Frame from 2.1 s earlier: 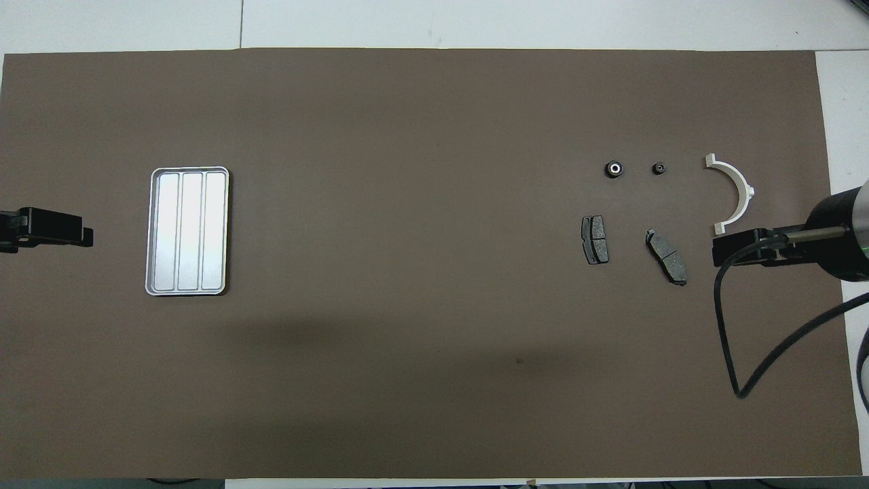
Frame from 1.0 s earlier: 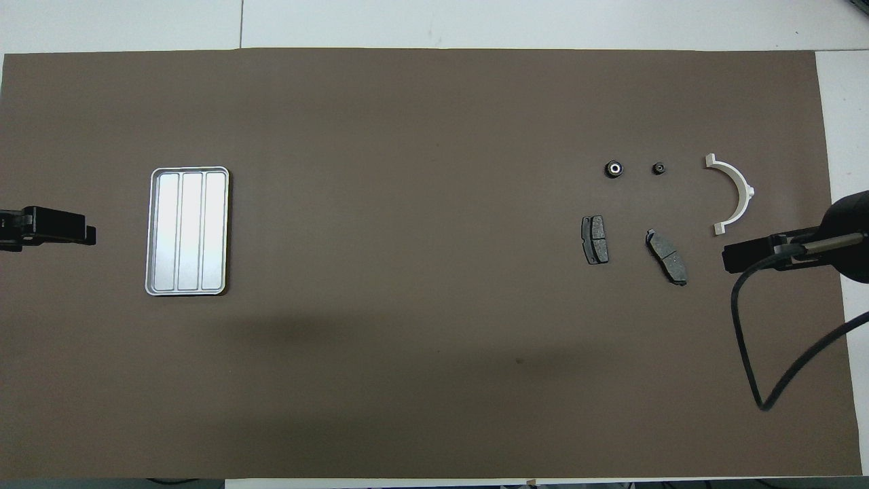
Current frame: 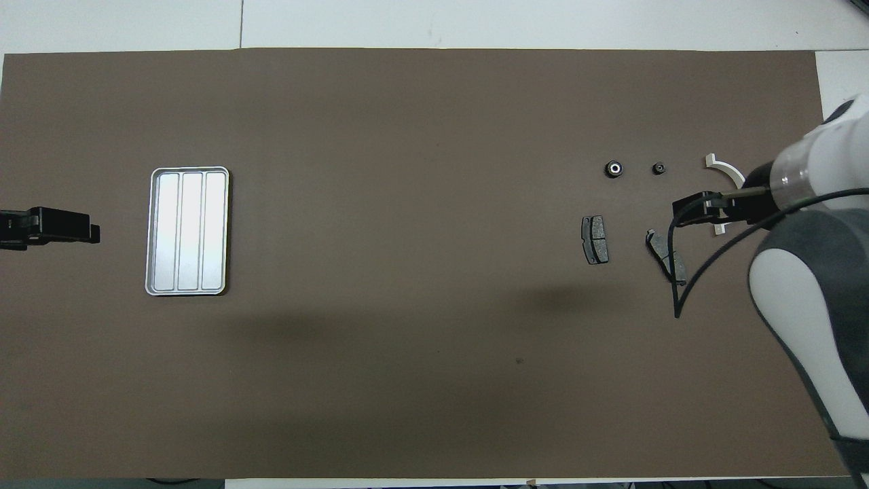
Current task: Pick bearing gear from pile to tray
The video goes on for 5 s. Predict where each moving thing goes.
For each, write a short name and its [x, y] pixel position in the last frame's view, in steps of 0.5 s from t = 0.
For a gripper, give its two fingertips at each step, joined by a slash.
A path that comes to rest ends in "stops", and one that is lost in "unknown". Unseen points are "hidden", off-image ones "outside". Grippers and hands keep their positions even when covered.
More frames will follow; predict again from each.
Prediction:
robot's left gripper: [91, 233]/[22, 241] [91, 233]/[22, 241] [93, 233]/[24, 240] [93, 233]/[24, 240] [93, 233]/[24, 240] [93, 233]/[24, 240] [93, 233]/[24, 240] [90, 225]/[20, 233] [85, 214]/[15, 223] [100, 217]/[30, 226] [104, 221]/[35, 231]
robot's right gripper: [751, 218]/[684, 222] [675, 189]/[623, 186] [647, 174]/[599, 169] [636, 171]/[591, 167] [633, 164]/[596, 160] [632, 165]/[597, 162] [620, 165]/[604, 163] [628, 171]/[611, 169] [596, 185]/[573, 182] [411, 249]/[391, 237] [389, 259]/[373, 248]

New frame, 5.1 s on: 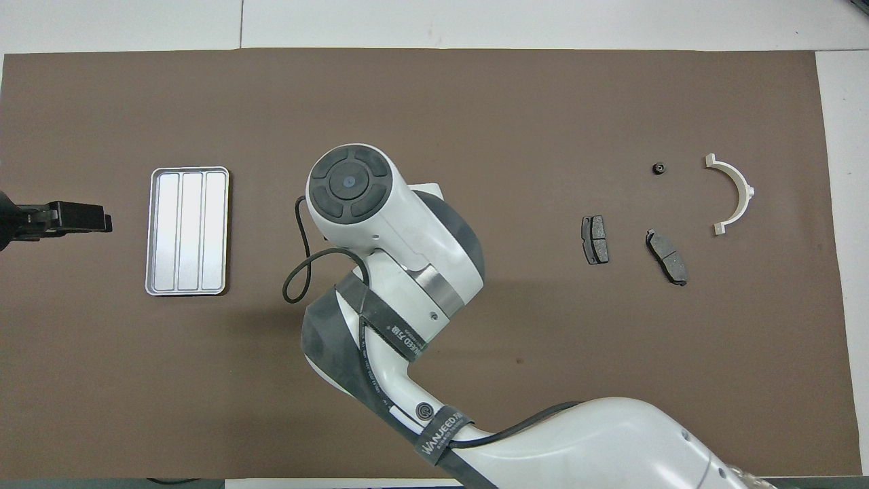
robot's left gripper: [105, 222]/[37, 231] [113, 225]/[45, 233] [118, 222]/[51, 230] [120, 215]/[53, 223] [279, 204]/[220, 216] [347, 203]/[298, 215] [386, 210]/[340, 224] [394, 228]/[349, 243] [390, 245]/[346, 260] [406, 251]/[363, 266] [402, 253]/[362, 267]
robot's right gripper: [383, 262]/[367, 252] [386, 261]/[371, 252] [395, 266]/[376, 255] [471, 222]/[424, 196] [677, 148]/[612, 146] [698, 161]/[644, 164] [692, 167]/[643, 170] [684, 167]/[638, 169] [680, 169]/[637, 168] [678, 167]/[641, 165] [664, 163]/[652, 162]

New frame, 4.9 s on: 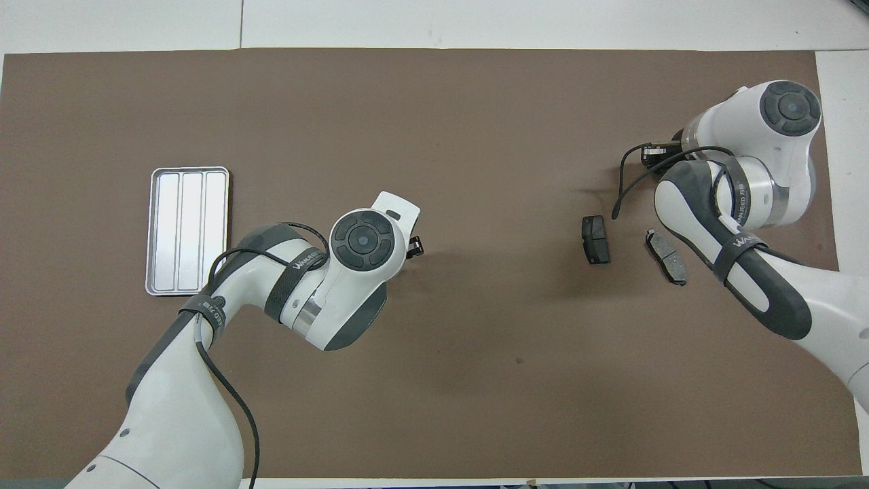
larger black bearing gear: hidden hidden hidden hidden [128, 156] [104, 204] [159, 246] [175, 254] [190, 255] stops
robot's left gripper: [404, 252]/[363, 266] [399, 258]/[360, 272] [385, 259]/[369, 265] [285, 185]/[263, 189] [115, 160]/[91, 161] [113, 210]/[92, 210] [161, 249]/[142, 250] [177, 254]/[158, 256] [200, 256]/[182, 258] [205, 254]/[178, 257] [187, 226]/[135, 231]
robot's right gripper: [666, 163]/[651, 162] [664, 163]/[653, 163] [698, 162]/[685, 162] [718, 170]/[701, 172] [570, 214]/[553, 210] [427, 249]/[414, 242] [402, 257]/[392, 250] [403, 246]/[393, 240] [414, 252]/[387, 233] [428, 241]/[390, 213] [493, 198]/[450, 175]

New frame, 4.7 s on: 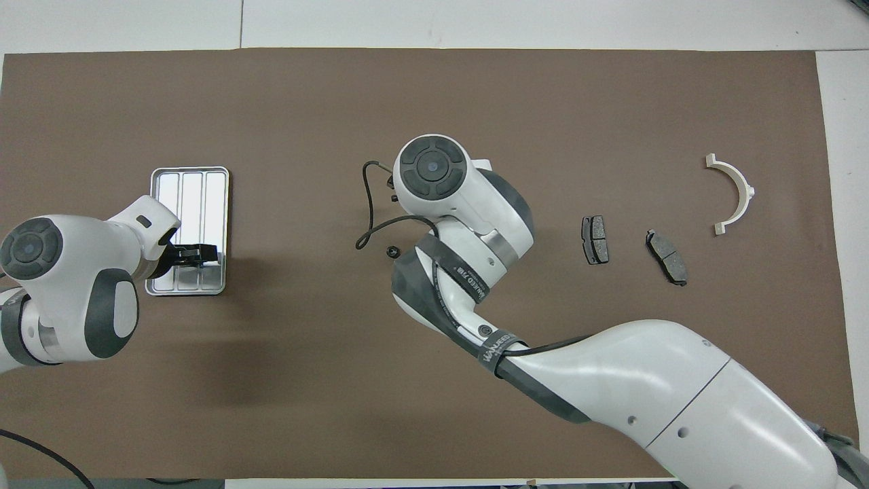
robot's left gripper: [209, 253]/[168, 258] [186, 199]/[130, 206] [301, 194]/[246, 206] [373, 210]/[323, 222] [385, 212]/[338, 226] [417, 231]/[370, 245] [412, 243]/[366, 256] [410, 248]/[369, 260] [406, 246]/[375, 255] [394, 246]/[383, 250] [365, 217]/[353, 220]
robot's right gripper: [449, 222]/[410, 194] [511, 192]/[465, 171] [573, 171]/[520, 164] [675, 159]/[618, 160] [772, 184]/[704, 190] [823, 226]/[744, 234] [832, 230]/[751, 237] stops

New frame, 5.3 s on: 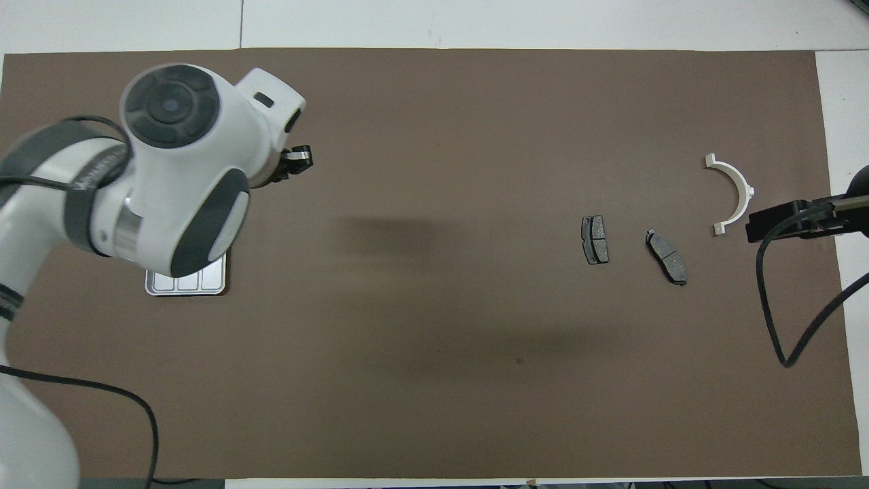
smaller black bearing gear: hidden [133, 153] [147, 189] [231, 204] [216, 203] [202, 205] [201, 208] [200, 211] [194, 215] stops
robot's left gripper: [281, 171]/[266, 174] [90, 161]/[73, 161] [139, 189]/[124, 189] [224, 205]/[212, 206] [211, 204]/[199, 206] [192, 205]/[180, 206] [196, 209]/[184, 210] [197, 210]/[185, 211] [206, 210]/[174, 213] [173, 172]/[126, 176] [127, 152]/[57, 160]

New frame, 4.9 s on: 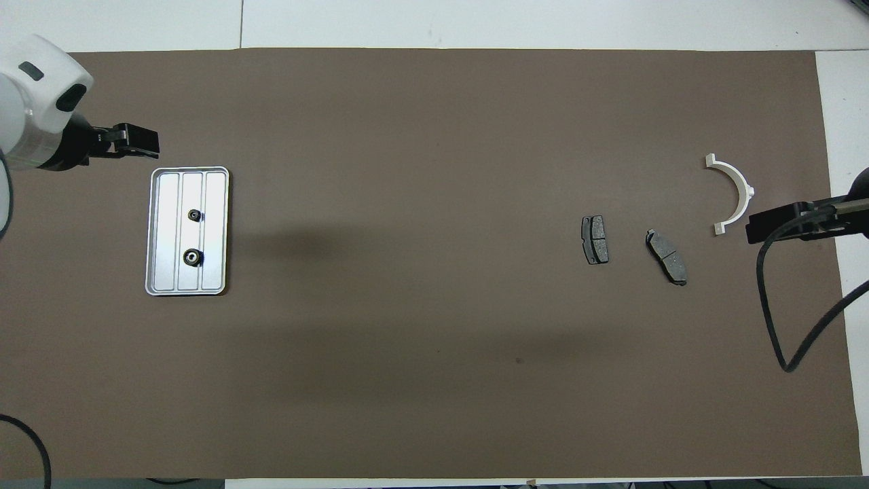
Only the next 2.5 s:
robot's left gripper: [144, 150]/[77, 157] [107, 201]/[30, 209] [85, 210]/[8, 222] [59, 201]/outside [90, 212]/[16, 225] [100, 234]/[26, 247]

